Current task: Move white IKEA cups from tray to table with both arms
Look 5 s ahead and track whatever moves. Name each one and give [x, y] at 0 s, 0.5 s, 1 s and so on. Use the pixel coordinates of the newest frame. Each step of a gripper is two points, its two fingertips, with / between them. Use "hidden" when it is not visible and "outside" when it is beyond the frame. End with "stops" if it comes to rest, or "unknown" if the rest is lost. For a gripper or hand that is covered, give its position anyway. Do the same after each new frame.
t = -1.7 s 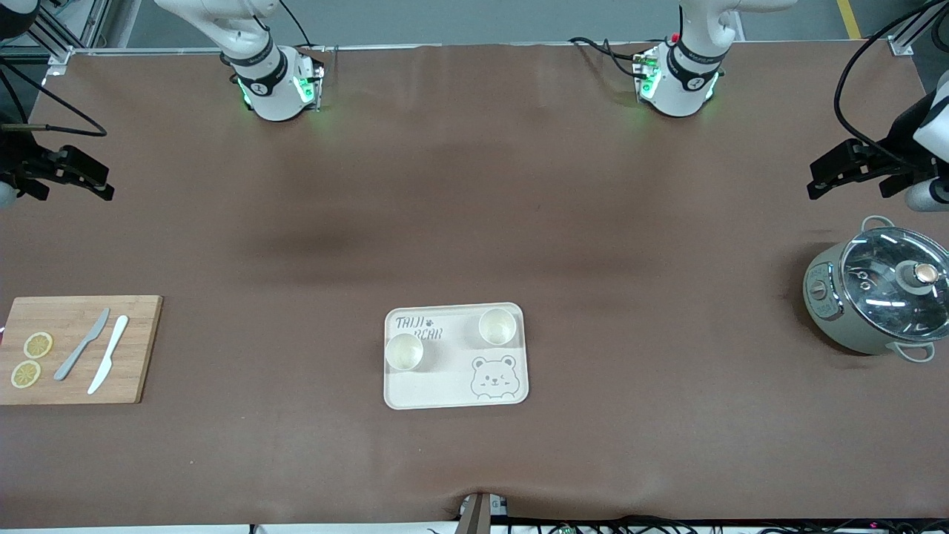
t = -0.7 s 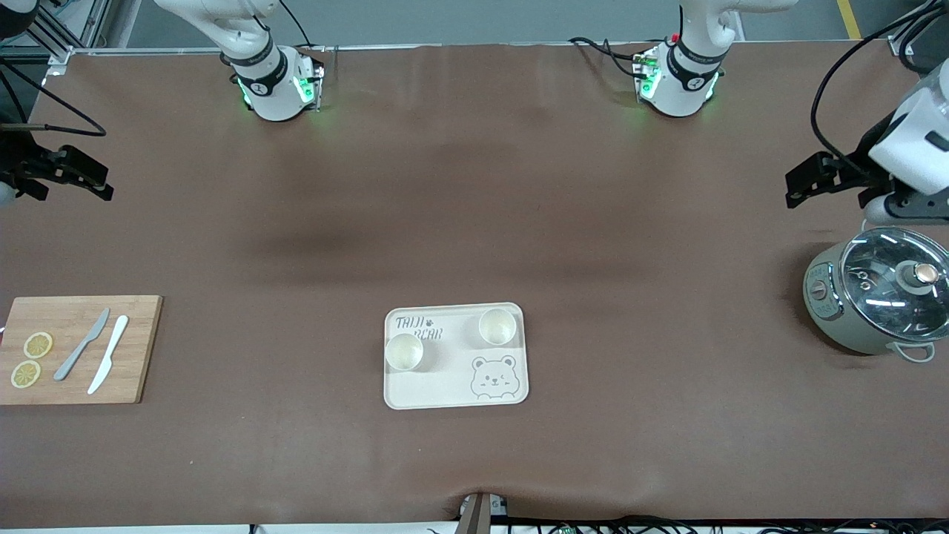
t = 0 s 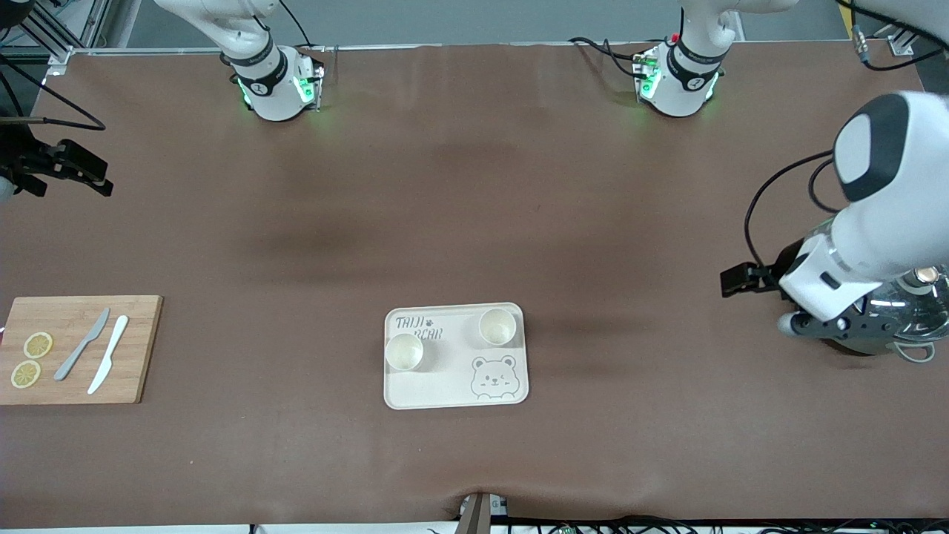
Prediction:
white cup: [497, 326] [497, 326] [497, 326] [497, 326] [497, 326] [497, 326] [497, 326] [499, 327] [503, 330] [539, 338] [607, 354]
robot's left gripper: [725, 292]/[780, 294] [677, 324]/[725, 326] [596, 333]/[640, 327] [547, 335]/[589, 325] [515, 337]/[554, 324] [503, 330]/[541, 318] [498, 323]/[533, 314] [513, 322]/[520, 320] [516, 325]/[518, 324] [549, 339]/[551, 339] [625, 359]/[626, 359]
robot's right gripper: [48, 192]/[109, 192] [75, 210]/[132, 206] [174, 250]/[227, 251] [260, 298]/[308, 302] [308, 326]/[351, 332] [328, 340]/[369, 347] [342, 346]/[382, 353] [356, 347]/[395, 354] [358, 348]/[397, 355] [364, 348]/[402, 354] [368, 348]/[406, 354]

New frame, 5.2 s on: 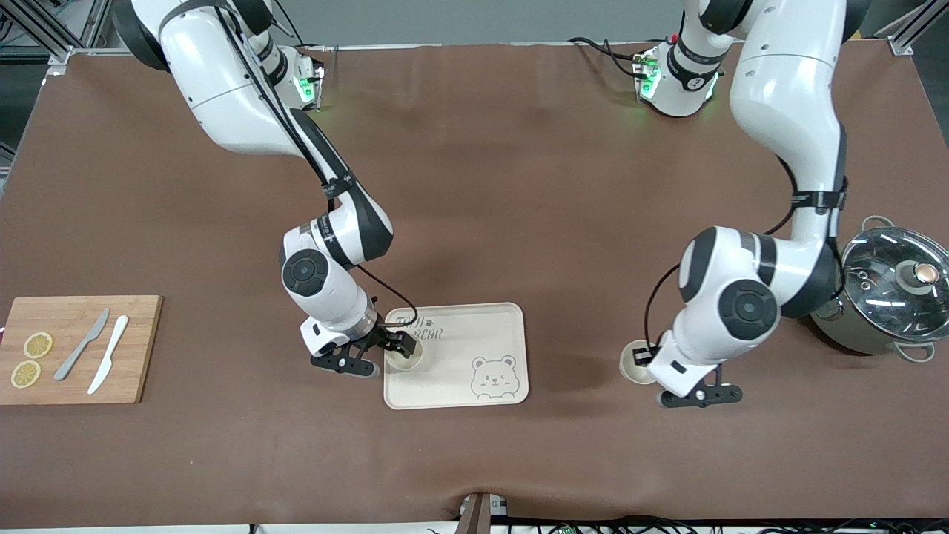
white cup: [405, 352] [405, 352] [404, 352] [400, 352] [393, 353] [361, 360] [326, 365] [290, 367] [257, 370] [248, 371] [243, 372]
white cup: [641, 362] [690, 363] [729, 364] [716, 364] stops
robot's left gripper: [654, 364]/[656, 364] [734, 371]/[736, 371] [740, 365]/[742, 365] [726, 368]/[733, 368] [718, 371]/[754, 374] [736, 372]/[782, 376] [761, 339]/[811, 340] [786, 294]/[842, 295] [814, 249]/[876, 249] [825, 221]/[889, 221] [822, 221]/[886, 222]
robot's right gripper: [369, 348]/[407, 354] [372, 348]/[405, 354] [379, 350]/[400, 354] [389, 352]/[391, 353] [389, 355]/[390, 356] [363, 359]/[364, 360] [312, 368]/[314, 368] [272, 374]/[273, 374] [241, 376]/[242, 376] [228, 379]/[230, 379] [230, 383]/[232, 382]

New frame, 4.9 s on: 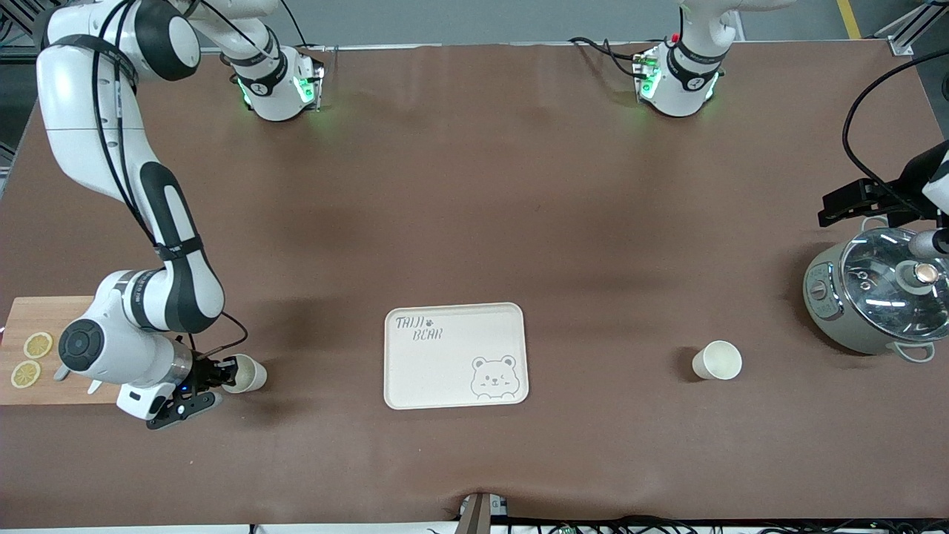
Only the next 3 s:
robot's right gripper: [230, 383]/[231, 382] [220, 389]/[246, 379] [179, 373]/[219, 356] [57, 299]/[113, 286] outside/[65, 183] [50, 199]/[108, 199] [43, 196]/[102, 196]

